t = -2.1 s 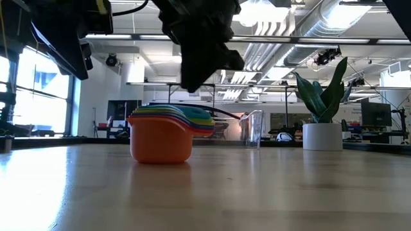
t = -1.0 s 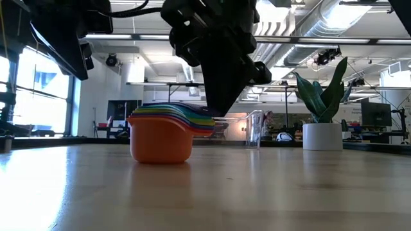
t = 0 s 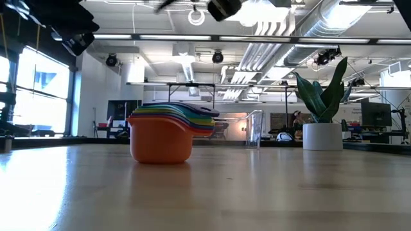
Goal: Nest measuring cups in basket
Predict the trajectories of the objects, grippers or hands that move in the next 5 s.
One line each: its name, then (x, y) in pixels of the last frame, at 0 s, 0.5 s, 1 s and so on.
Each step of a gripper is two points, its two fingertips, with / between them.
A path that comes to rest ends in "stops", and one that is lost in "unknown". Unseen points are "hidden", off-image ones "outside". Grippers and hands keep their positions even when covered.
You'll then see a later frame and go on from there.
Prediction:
stack of colorful measuring cups: (166, 133) (166, 133) (166, 133) (166, 133) (166, 133) (184, 133) (213, 133) (228, 133) stops
small purple measuring cup: (173, 111) (173, 111) (173, 111) (173, 111) (173, 111) (191, 114) (217, 117) (231, 118) stops
robot's left gripper: (98, 28)/(94, 20) (91, 19)/(85, 11) (89, 39)/(83, 32) (89, 46)/(83, 40) (89, 46)/(83, 40) (90, 48)/(84, 42) (91, 48)/(86, 43) (99, 55)/(94, 50) stops
robot's right gripper: (151, 8)/(159, 16) outside/(98, 0) (66, 53)/(80, 63) (94, 81)/(105, 89) (111, 105)/(122, 111) (137, 118)/(146, 121) (188, 130)/(195, 131) (207, 125)/(212, 125) (197, 71)/(202, 72) (222, 51)/(226, 52) (251, 39)/(254, 41)

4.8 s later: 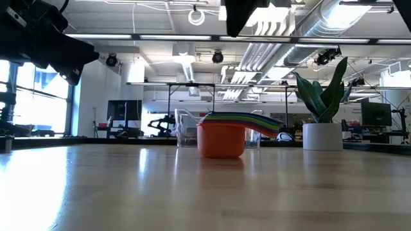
stack of colorful measuring cups: (229, 133) (229, 133) (229, 133) (229, 133) (229, 133) (229, 133) (226, 133) (223, 133) (222, 132) (220, 131) (214, 120)
small purple measuring cup: (232, 118) (232, 118) (232, 118) (232, 118) (232, 118) (232, 118) (231, 118) (228, 118) (227, 118) (225, 118) (218, 108)
robot's right gripper: (230, 37)/(232, 38) (267, 50)/(270, 52) (252, 64)/(267, 78) (237, 87)/(259, 99) (234, 113)/(256, 120) (239, 133)/(258, 134) (242, 134)/(253, 134) (242, 134)/(251, 134) (241, 134)/(249, 134) (238, 134)/(245, 133) (229, 123)/(236, 123)

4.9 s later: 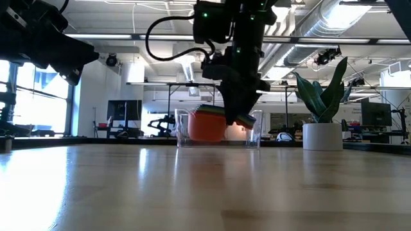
stack of colorful measuring cups: (214, 123) (213, 104) (212, 89) (215, 115) (217, 132) (220, 133) stops
small purple measuring cup: (218, 110) (217, 94) (215, 80) (218, 106) (218, 123) (221, 124) stops
robot's right gripper: (230, 125)/(237, 125) (220, 100)/(226, 101) (226, 90)/(229, 90) (230, 122)/(233, 122) (231, 127)/(233, 127) (232, 127)/(235, 127) (221, 96)/(229, 100) (238, 51)/(243, 61) (297, 39)/(292, 54) (321, 46)/(310, 62) (321, 69)/(310, 81)

